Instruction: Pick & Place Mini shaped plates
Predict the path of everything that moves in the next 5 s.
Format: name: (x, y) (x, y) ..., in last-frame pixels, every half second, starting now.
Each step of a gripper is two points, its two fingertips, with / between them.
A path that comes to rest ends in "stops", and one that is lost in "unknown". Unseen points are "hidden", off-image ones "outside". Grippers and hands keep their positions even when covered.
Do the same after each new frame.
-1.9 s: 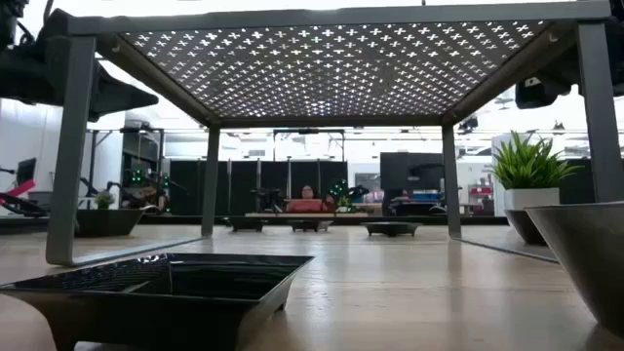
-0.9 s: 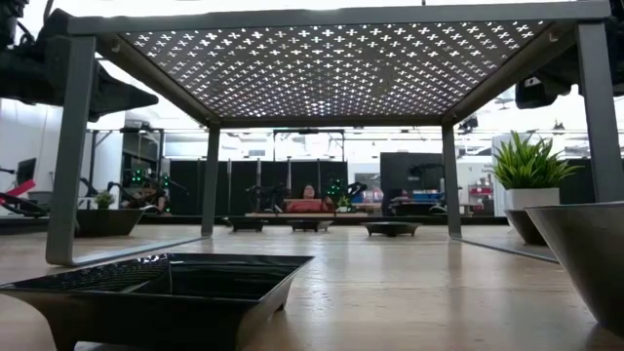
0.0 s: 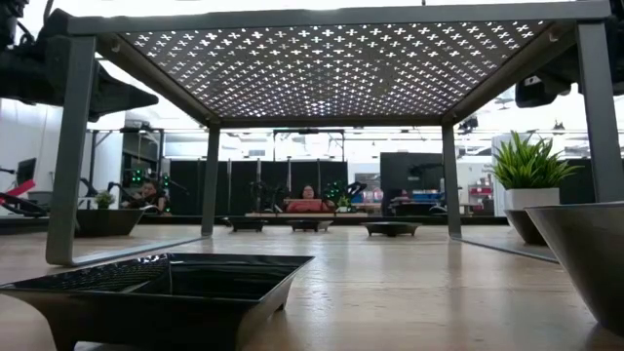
gray round bowl: (552, 226) (552, 226) (552, 226) (552, 226) (552, 226) (552, 226) (552, 226) (554, 217) (566, 170) (577, 123) (576, 75)
right gripper: (522, 67)/(517, 67) (547, 113)/(532, 105) (595, 155)/(569, 143) (621, 190)/(594, 182) (617, 212)/(590, 206) (610, 220)/(588, 215) (603, 223)/(589, 218) (599, 216)/(592, 211) (607, 168)/(600, 162) (616, 119)/(608, 114) (613, 71)/(606, 65)

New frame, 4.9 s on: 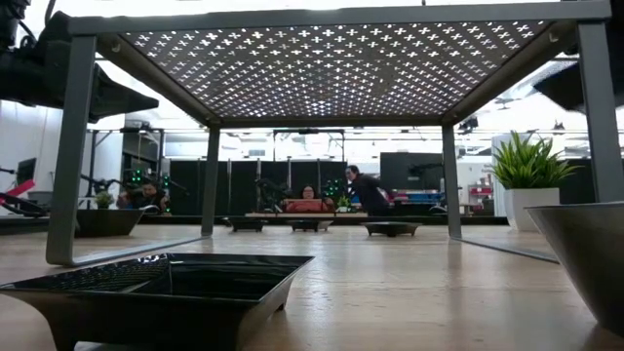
gray round bowl: (586, 85) (537, 35) (492, 25) (450, 42) (439, 53) (431, 54) (423, 55) (415, 56) stops
right gripper: (622, 81)/(615, 75) (575, 31)/(568, 26) (531, 22)/(524, 17) (489, 39)/(483, 34) (479, 49)/(472, 44) (471, 49)/(461, 43) (464, 49)/(450, 43) (456, 50)/(440, 42) outside outside outside

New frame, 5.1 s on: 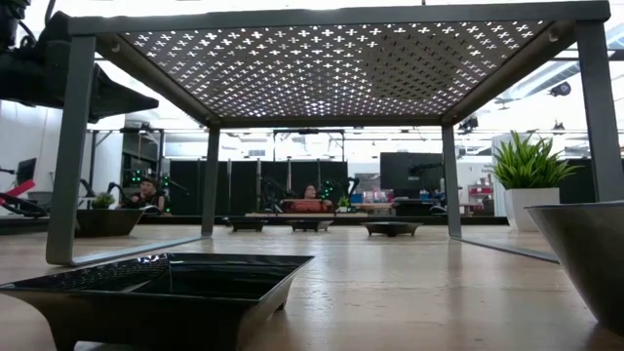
gray round bowl: (597, 263) (597, 263) (597, 263) (597, 263) hidden hidden hidden hidden hidden hidden (427, 26)

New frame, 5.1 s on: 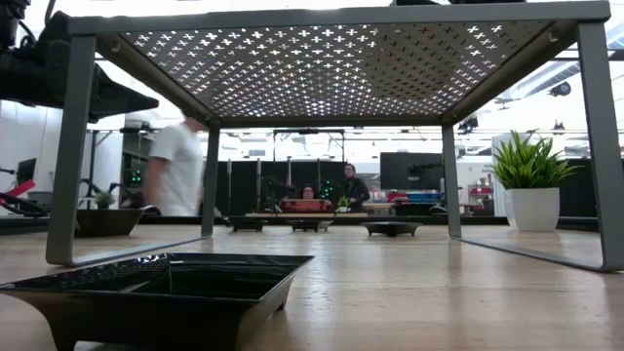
gray round bowl: (423, 29) (417, 40) (415, 46) (414, 49) stops
right gripper: (464, 27)/(457, 22) (457, 37)/(450, 32) (455, 42)/(449, 37) (454, 45)/(448, 40) (455, 46)/(444, 40) (455, 43)/(436, 36) (460, 31)/(441, 25) (464, 19)/(447, 14) outside outside outside

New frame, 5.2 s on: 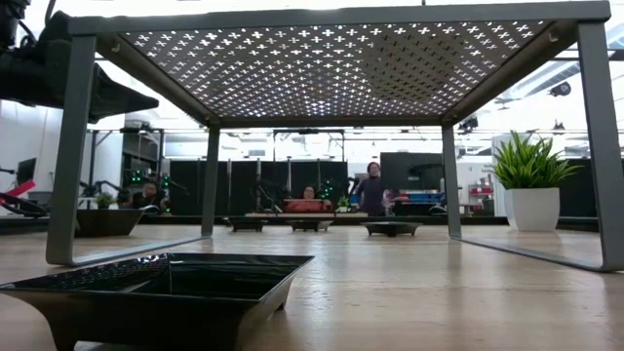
dark round bowl: (103, 222) (103, 222) (103, 222) (103, 222) (103, 222) (103, 222) (103, 222) (103, 222) (120, 196) (149, 152) (181, 111)
left gripper: (159, 102)/(155, 105) (162, 96)/(158, 99) (166, 90)/(160, 93) (161, 103)/(154, 108) (143, 147)/(133, 156) (122, 175)/(110, 179) (100, 198)/(86, 195) (96, 214)/(82, 213) (109, 193)/(98, 194) (135, 147)/(127, 150) (165, 104)/(159, 109)
right gripper: outside outside outside outside (558, 97)/(548, 96) (558, 104)/(548, 102) (558, 113)/(547, 111) (558, 113)/(547, 111) (558, 113)/(547, 111) (558, 113)/(547, 111) (553, 107)/(543, 105)

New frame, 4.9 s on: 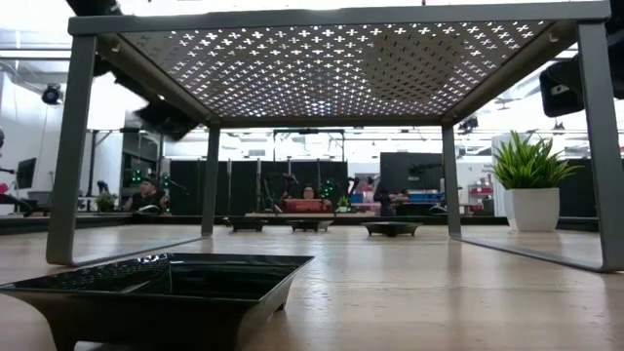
dark round bowl: (172, 117) (218, 87) (264, 56) (317, 41) (368, 39) (400, 39) (407, 43) (410, 46) stops
left gripper: (156, 110)/(150, 115) (201, 80)/(195, 85) (245, 50)/(240, 55) (295, 35)/(291, 39) (346, 32)/(340, 37) (377, 33)/(371, 38) (382, 36)/(377, 41) (385, 38)/(378, 43) (388, 38)/(376, 43) (390, 36)/(374, 41) (392, 34)/(372, 39)
right gripper: (558, 113)/(547, 111) (535, 84)/(525, 82) (512, 55)/(502, 53) (470, 35)/(461, 33) (439, 28)/(429, 26) (430, 26)/(420, 24) (428, 24)/(418, 22) (427, 23)/(417, 21) (431, 21)/(421, 19) stops

